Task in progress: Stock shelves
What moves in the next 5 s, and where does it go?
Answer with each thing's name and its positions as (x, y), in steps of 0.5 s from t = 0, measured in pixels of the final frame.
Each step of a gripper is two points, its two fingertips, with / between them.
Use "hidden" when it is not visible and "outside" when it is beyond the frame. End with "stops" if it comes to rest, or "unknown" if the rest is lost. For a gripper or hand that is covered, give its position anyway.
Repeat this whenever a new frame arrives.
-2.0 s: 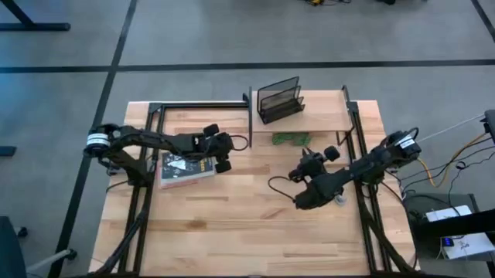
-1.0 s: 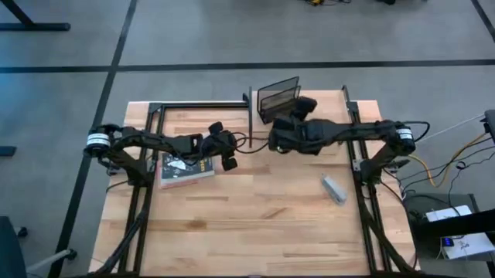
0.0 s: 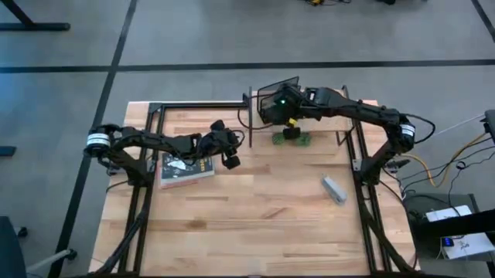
black mesh letter organizer: (280, 101) (280, 101) (280, 101) (280, 102) (279, 103) (277, 103) (276, 104) (274, 105) stops
right gripper: (272, 114)/(271, 103) (271, 113)/(271, 103) (271, 113)/(270, 103) (271, 111)/(271, 106) (270, 110)/(270, 107) (269, 111)/(268, 107) (269, 112)/(268, 108) stops

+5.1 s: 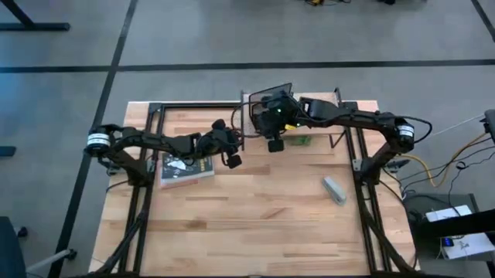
black mesh letter organizer: (271, 107) (271, 107) (271, 107) (272, 108) (272, 108) (272, 109) (272, 110) (274, 113) (276, 119) (279, 128) (279, 143)
right gripper: (268, 121)/(266, 111) (266, 120)/(265, 111) (266, 120)/(265, 111) (266, 118)/(265, 111) (265, 117)/(265, 112) (265, 116)/(264, 113) (265, 117)/(265, 114) (267, 120)/(266, 117) (269, 127)/(268, 124) (272, 137)/(271, 134) (272, 151)/(272, 148)

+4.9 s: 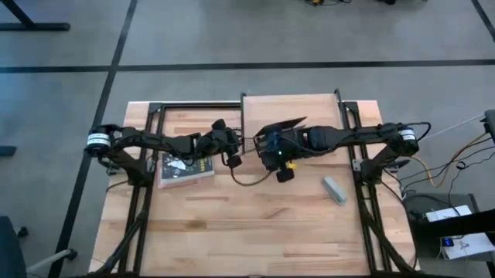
black mesh letter organizer: (280, 139) (275, 159) (271, 166) (268, 172) (264, 177) stops
left gripper: (227, 153)/(223, 143) (227, 153)/(223, 143) (226, 153)/(222, 143) (225, 153)/(222, 143) (226, 158)/(224, 148) (230, 167)/(229, 159) (234, 181)/(235, 174) (241, 185)/(242, 177) stops
right gripper: (273, 148)/(272, 144) (270, 167)/(269, 164) (266, 173)/(266, 170) (263, 179)/(262, 176) (259, 183)/(258, 180) (256, 184)/(255, 181) (255, 184)/(255, 181) (256, 184)/(255, 181) (257, 184)/(256, 179) (259, 183)/(257, 177) (264, 181)/(262, 173)

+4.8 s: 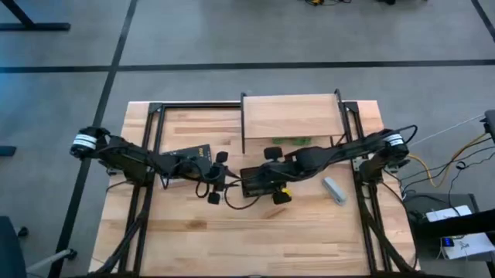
black mesh letter organizer: (262, 180) (262, 180) (262, 180) (262, 180) (260, 181) (253, 184) (248, 187) (248, 190) stops
left gripper: (241, 185)/(241, 178) (238, 186)/(238, 179) (234, 178)/(234, 171) (233, 173)/(233, 167) (232, 171)/(233, 164) stops
right gripper: (260, 183)/(258, 175) (270, 178)/(268, 169) (282, 176)/(279, 167) (282, 175)/(281, 169) (279, 176)/(278, 172) (271, 180)/(270, 177) (266, 184)/(265, 181) (270, 183)/(268, 177) (277, 180)/(278, 171) (288, 172)/(292, 165) (290, 163)/(296, 157)

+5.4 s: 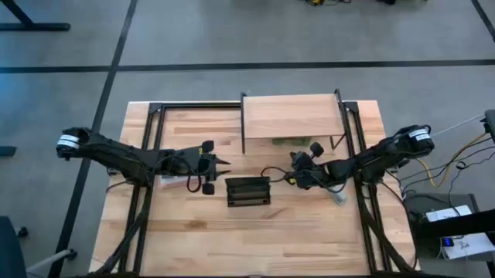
right gripper: (291, 160)/(297, 154) (292, 157)/(299, 153) (295, 155)/(302, 151) (295, 155)/(303, 150) (292, 155)/(303, 149) (289, 155)/(305, 146) (288, 155)/(305, 145) (286, 155)/(305, 145) (284, 156)/(304, 146) (283, 157)/(303, 147) (280, 154)/(301, 144)

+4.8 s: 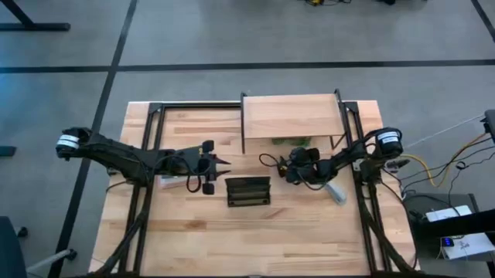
right gripper: (280, 156)/(301, 145) (280, 151)/(300, 141) (281, 144)/(301, 137) (282, 141)/(302, 136) (284, 137)/(302, 135) (283, 135)/(302, 134) (282, 134)/(301, 133) (284, 132)/(301, 132) (285, 131)/(301, 131) stops

